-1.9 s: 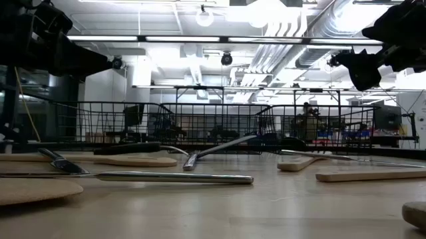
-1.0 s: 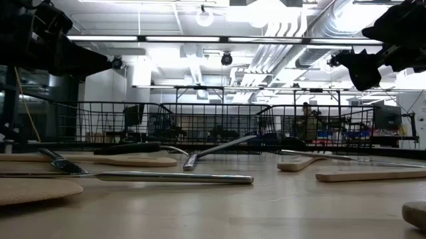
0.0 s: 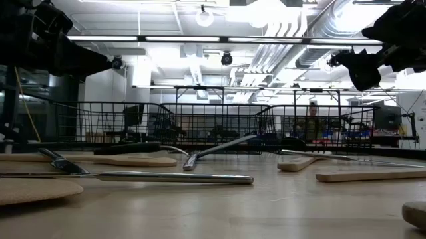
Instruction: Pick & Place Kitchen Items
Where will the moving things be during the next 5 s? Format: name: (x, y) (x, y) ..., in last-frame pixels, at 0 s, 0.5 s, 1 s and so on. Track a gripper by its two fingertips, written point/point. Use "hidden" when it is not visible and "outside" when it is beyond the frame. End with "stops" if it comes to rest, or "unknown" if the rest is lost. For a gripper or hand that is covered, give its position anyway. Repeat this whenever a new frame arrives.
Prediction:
robot's right gripper: (360, 37)/(336, 61) (360, 37)/(336, 60) (358, 39)/(335, 61) (355, 33)/(334, 58) (333, 33)/(326, 60) (325, 34)/(328, 58) (311, 38)/(319, 59) (318, 39)/(321, 62) (369, 53)/(363, 82) outside outside

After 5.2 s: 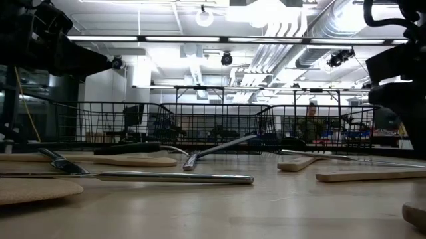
red spatula with wooden handle: (383, 175) (383, 175) (383, 175) (384, 176) (389, 177) (394, 179) (375, 153) (344, 116) (330, 84) (331, 73) (325, 74)
robot's right gripper: outside/(420, 153) outside/(415, 153) outside/(410, 156) outside/(416, 172) outside outside outside/(425, 157) (354, 114)/(349, 115) (330, 77)/(329, 77) (325, 72)/(324, 70) (320, 74)/(320, 71)

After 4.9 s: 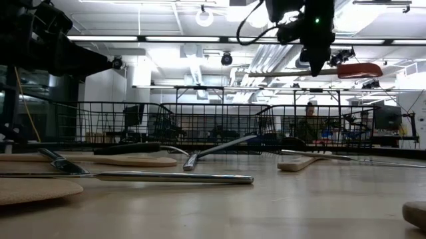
red spatula with wooden handle: (324, 72) (327, 77) (324, 74) (324, 76) (332, 85) (332, 95) (331, 106) (329, 119) (326, 126) stops
robot's right gripper: (318, 72)/(318, 70) (322, 77)/(323, 74) (313, 71)/(316, 68) (317, 71)/(320, 68) (321, 81)/(324, 78) (326, 92)/(328, 89) (320, 101)/(323, 98) (320, 118)/(322, 115) (315, 123)/(316, 120) (322, 124)/(323, 121) (321, 125)/(323, 121)

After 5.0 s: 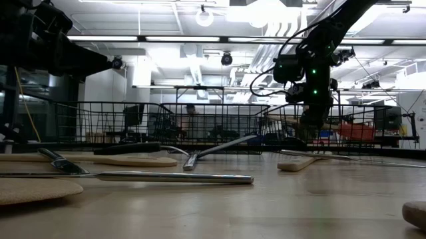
red spatula with wooden handle: (329, 127) (319, 147) stops
robot's right gripper: (321, 125)/(323, 121) (325, 129)/(328, 124) (323, 128)/(329, 121) (304, 100)/(313, 98) (295, 79)/(301, 84) (299, 74)/(304, 81) (308, 67)/(312, 75) (325, 99)/(328, 103) (337, 126)/(345, 126) (336, 141)/(348, 139) (335, 141)/(342, 138)

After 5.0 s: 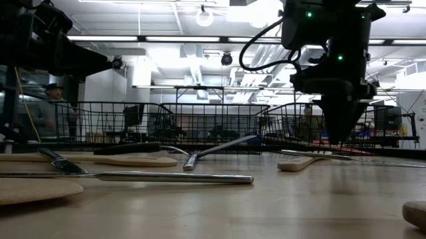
silver table knife: (351, 159) (351, 159) (351, 159) (351, 159) (352, 159) (351, 154) (342, 140) (312, 119) (251, 80) (227, 61) (221, 50)
robot's left gripper: (111, 67)/(106, 62) (111, 67)/(106, 62) (111, 67)/(106, 62) (111, 67)/(106, 62) (111, 67)/(106, 62) (111, 67)/(106, 62) (111, 67)/(106, 62) (112, 67)/(107, 61) (111, 68)/(106, 61) (114, 45)/(109, 37) (129, 31)/(126, 23)
robot's right gripper: (335, 141)/(342, 138) (336, 141)/(341, 138) (336, 151)/(341, 148) (341, 160)/(345, 155) (344, 159)/(345, 158) (343, 156)/(344, 155) (329, 136)/(330, 135) (301, 118)/(302, 119) (246, 81)/(247, 82) (224, 53)/(225, 54) (219, 44)/(220, 45)

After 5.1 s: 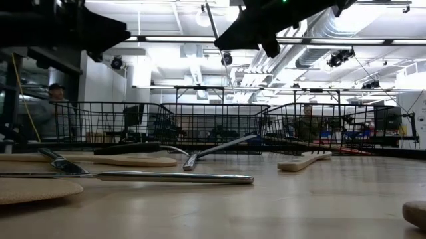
silver table knife: (220, 48) (219, 47) (218, 46) (218, 45) (213, 51) (211, 52) (211, 52) (210, 55) (207, 59) (203, 61) (201, 62)
black wire basket: (212, 127) (212, 127) (212, 127) (212, 127) (212, 127) (212, 127) (212, 127) (212, 127) (213, 125) (213, 120) (214, 118)
robot's left gripper: (133, 31)/(130, 23) (154, 24)/(149, 14) (189, 18)/(185, 9) (205, 24)/(203, 9) (210, 15)/outside (209, 12)/(207, 4) (208, 9)/(207, 6) (208, 13)/(207, 10) (209, 29)/(209, 27) (208, 32)/(210, 31) (209, 38)/(210, 37)
robot's right gripper: (219, 44)/(220, 45) (219, 44)/(220, 46) (216, 39)/(217, 40) (215, 38)/(216, 40) (210, 44)/(211, 45) (209, 43)/(210, 44) (209, 42)/(210, 44) (207, 40)/(213, 48) (236, 33)/(242, 43) (252, 32)/(257, 40) (253, 36)/(259, 43)

